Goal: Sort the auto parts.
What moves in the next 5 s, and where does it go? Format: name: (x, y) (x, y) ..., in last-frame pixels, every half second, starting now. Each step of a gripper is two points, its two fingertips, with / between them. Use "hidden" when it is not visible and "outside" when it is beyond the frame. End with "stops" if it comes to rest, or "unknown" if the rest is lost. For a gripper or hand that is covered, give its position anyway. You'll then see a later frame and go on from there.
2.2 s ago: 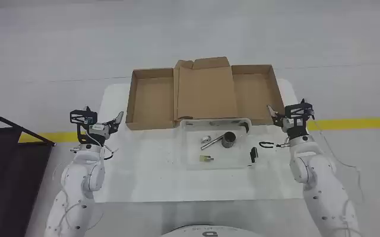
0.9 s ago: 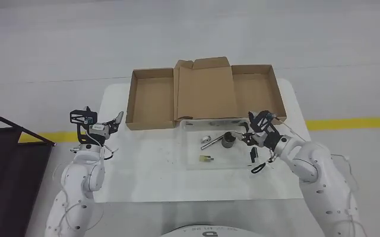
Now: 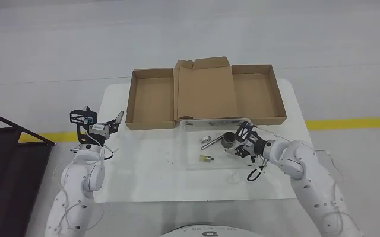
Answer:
dark metal cylinder: (229, 140) (228, 140) (227, 141) (229, 137) (233, 130) (236, 123) (240, 116) (244, 109) (247, 103) (255, 102) (263, 103)
robot's right gripper: (225, 154)/(241, 127) (222, 153)/(236, 129) (220, 148)/(229, 132) (221, 141)/(226, 129) (227, 132)/(230, 121) (242, 120)/(238, 113) (243, 120)/(238, 113) (229, 120)/(233, 109) (235, 113)/(239, 103) (270, 94)/(277, 91) (262, 99)/(269, 98)

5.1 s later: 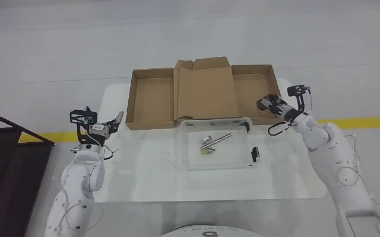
dark metal cylinder: (264, 103) (261, 104) (257, 104) stops
robot's right gripper: (261, 99)/(269, 98) (256, 99)/(266, 97) (254, 91)/(270, 87) (274, 97)/(265, 84) (254, 108)/(253, 88) (226, 148)/(232, 124) (225, 147)/(228, 135) (219, 150)/(221, 134) (217, 149)/(219, 135) (216, 150)/(217, 137) (217, 145)/(217, 142)

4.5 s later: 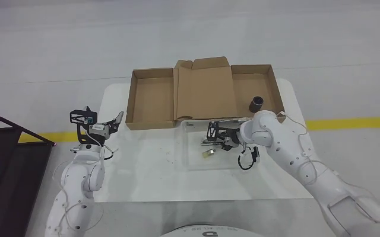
silver metal rod: (216, 143) (216, 142) (209, 136) (206, 131) (208, 125) (221, 111) (227, 103) (264, 84) (284, 83) (279, 92) (275, 95)
small yellow and silver part: (208, 153) (208, 152) (207, 151) (207, 149) (206, 146) stops
robot's right gripper: (216, 150)/(217, 137) (217, 145)/(217, 142) (210, 144)/(210, 144) (204, 134)/(203, 133) (207, 127)/(207, 127) (221, 107)/(220, 107) (227, 103)/(226, 104) (265, 79)/(264, 79) (289, 77)/(289, 78) (279, 90)/(279, 90) (274, 92)/(274, 92)

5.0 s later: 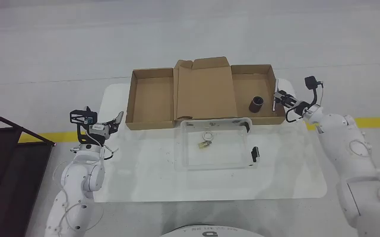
silver metal rod: (275, 95) (269, 97) (263, 100) (262, 101) (263, 100) stops
robot's left gripper: (85, 108)/(124, 112) (85, 108)/(124, 112) (85, 108)/(124, 112) (85, 108)/(124, 112) (89, 105)/(129, 112) (137, 111)/(171, 138) (196, 130)/(210, 171) (210, 123)/(219, 159) (209, 123)/(217, 152) (207, 134)/(211, 151) (206, 136)/(210, 150)
robot's right gripper: (274, 92)/(274, 92) (270, 91)/(277, 95) (274, 88)/(274, 85) (261, 114)/(266, 91) stops

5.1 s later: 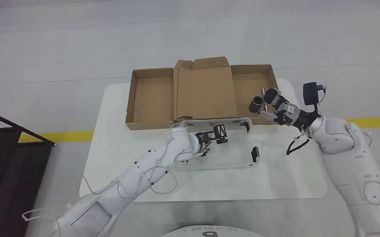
small yellow and silver part: (205, 144) (205, 143) (202, 131) (198, 119) (183, 107) (165, 101) (164, 102) (173, 111) (166, 103) (160, 96) hidden
robot's left gripper: (206, 136)/(209, 150) (207, 140)/(208, 142) (209, 128)/(210, 131) (198, 116)/(199, 119) (187, 105)/(188, 107) (162, 101)/(161, 102) (165, 101)/(164, 103) (174, 111)/(174, 114) (175, 80)/(176, 82) (158, 88)/(160, 89) (157, 94)/(159, 96)

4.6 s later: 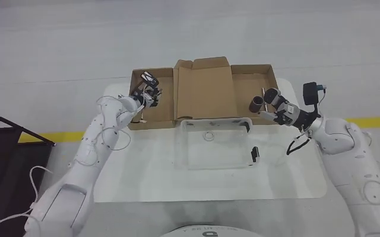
small yellow and silver part: (159, 94) hidden hidden hidden hidden (164, 111) stops
robot's left gripper: (158, 92)/(160, 93) (154, 92)/(161, 97) (144, 86)/(166, 103) (174, 94)/(189, 125) (189, 108)/(200, 143) (212, 135)/(215, 148) (216, 128)/(220, 148) (216, 132)/(219, 147) (220, 134)/(223, 149) (214, 135)/(216, 145) (218, 135)/(220, 147)

